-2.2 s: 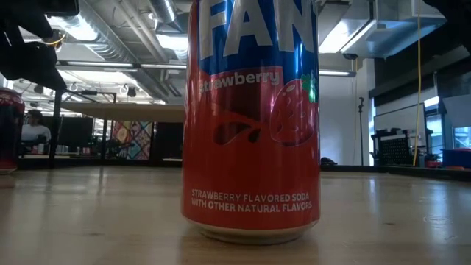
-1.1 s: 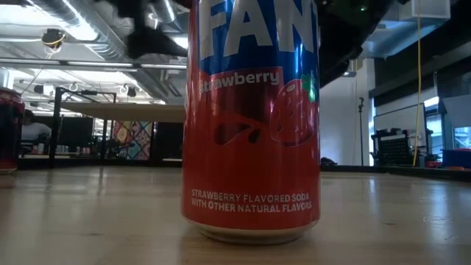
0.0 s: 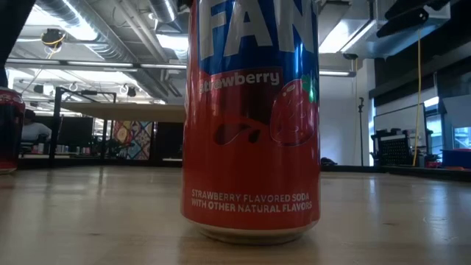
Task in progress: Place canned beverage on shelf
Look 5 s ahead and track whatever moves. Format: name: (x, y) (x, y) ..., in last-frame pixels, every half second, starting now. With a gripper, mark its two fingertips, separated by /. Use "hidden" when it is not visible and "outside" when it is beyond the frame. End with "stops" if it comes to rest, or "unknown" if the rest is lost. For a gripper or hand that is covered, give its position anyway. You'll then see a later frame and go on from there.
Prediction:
slim blue and silver Red Bull can: hidden hidden hidden hidden (168, 49) (178, 60) (185, 79) stops
robot's left gripper: (246, 107)/(276, 95) (245, 126)/(276, 116) (251, 123)/(269, 117) (207, 47)/(223, 34) (167, 29)/(182, 20) (175, 54)/(189, 49) (184, 73)/(197, 69) (186, 78)/(200, 75) (183, 78)/(201, 73) (191, 31)/(207, 19) outside
robot's right gripper: (385, 20)/(378, 36) (384, 20)/(378, 36) (382, 22)/(377, 36) (378, 15)/(372, 31) (368, 16)/(362, 31) (359, 29)/(354, 40) (353, 32)/(349, 42) (353, 31)/(349, 42) (353, 31)/(349, 42) (358, 24)/(350, 40) outside/(361, 28)

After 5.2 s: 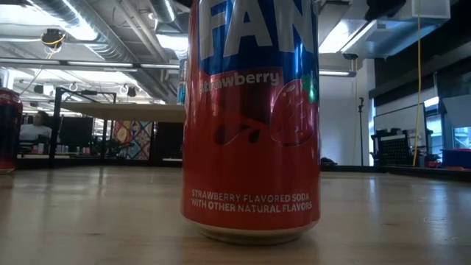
slim blue and silver Red Bull can: hidden hidden hidden hidden hidden hidden hidden hidden (372, 90) (359, 110) (343, 127)
robot's left gripper: (195, 6)/outside (156, 7)/outside (148, 4)/outside (149, 4)/outside (149, 4)/outside (149, 4)/outside (151, 1)/outside outside outside outside outside
robot's right gripper: outside/(369, 20) outside outside outside outside outside outside outside (421, 38)/(403, 55) (367, 82)/(354, 89) (356, 94)/(340, 102)

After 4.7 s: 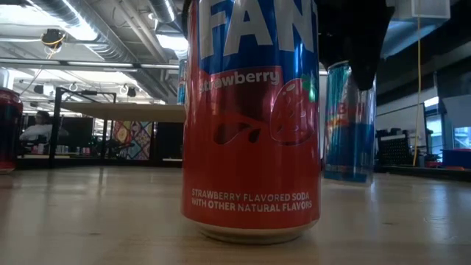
slim blue and silver Red Bull can: (350, 123) (340, 129) (340, 129) (340, 129) (340, 129) (340, 125) (339, 118) (338, 111) hidden (178, 50) (182, 64)
robot's left gripper: outside outside outside outside (314, 53)/(340, 20) (327, 81)/(356, 52) (327, 104)/(358, 80) (326, 100)/(347, 82) outside (192, 23)/(197, 10) (187, 52)/(191, 43)
robot's right gripper: (362, 90)/(348, 97) (348, 93)/(329, 104) outside outside outside/(461, 11) outside/(460, 15) outside/(460, 15) outside/(458, 15) outside/(417, 19) (368, 21)/(372, 34) (356, 20)/(365, 34)

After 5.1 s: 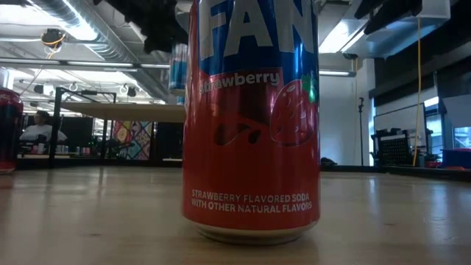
slim blue and silver Red Bull can: (183, 68) (183, 74) stops
robot's left gripper: (186, 53)/(190, 44) (190, 65)/(194, 57) (188, 68)/(194, 58) (181, 29)/(186, 15) (190, 17)/outside (133, 48)/(132, 25) (85, 61)/(78, 36) (58, 70)/(57, 54) (43, 78)/(12, 57) (14, 100)/outside (12, 113)/outside
robot's right gripper: (356, 20)/(365, 34) (355, 21)/(364, 33) (355, 21)/(364, 32) (354, 18)/(362, 31) (403, 42)/(408, 54) (390, 40)/(395, 52) (374, 38)/(379, 50) (371, 39)/(377, 50) stops

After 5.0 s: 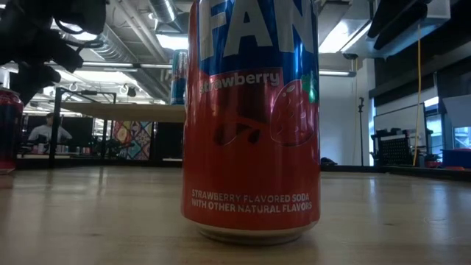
red and black Coca-Cola can: (1, 131) (22, 123) (55, 106) (53, 126) (63, 128) (63, 128) (63, 128) (63, 128) (63, 128) (74, 119) (94, 101)
robot's left gripper: (12, 113)/outside (9, 115)/outside (71, 91)/(41, 82) (79, 108)/(29, 101) (93, 100)/(30, 95) (112, 39)/(81, 19) outside (64, 22)/(119, 17) (43, 68)/(96, 75) (44, 103)/(93, 112) (86, 84)/(104, 82)
robot's right gripper: (369, 39)/(376, 49) (368, 39)/(375, 49) (371, 40)/(374, 49) (381, 41)/(376, 50) (388, 41)/(377, 49) (394, 40)/(378, 49) (396, 41)/(376, 48) (398, 42)/(376, 48) (397, 42)/(375, 48) (397, 42)/(375, 47) (391, 38)/(368, 44)

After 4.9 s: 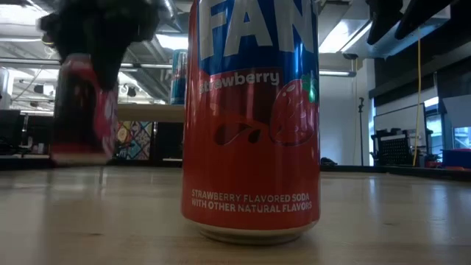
red and black Coca-Cola can: (85, 110) (147, 48) (149, 43) (151, 67) (158, 82) (159, 83) stops
robot's left gripper: (77, 92)/(100, 93) (147, 40)/(148, 30) (152, 35)/(147, 30) (149, 60)/(146, 57) (161, 75)/(157, 73) (164, 75)/(159, 72) (170, 73)/(165, 73) (167, 68)/(163, 70) (175, 40)/(178, 40) (176, 1)/outside outside
robot's right gripper: (394, 40)/(371, 45) (351, 21)/(344, 29) (335, 32)/(336, 41) (336, 48)/(336, 55) (339, 58)/(336, 66) (338, 56)/(335, 66) (337, 56)/(334, 65) (337, 56)/(334, 65) (340, 48)/(337, 59) (412, 43)/(409, 63) (470, 59)/(461, 81)

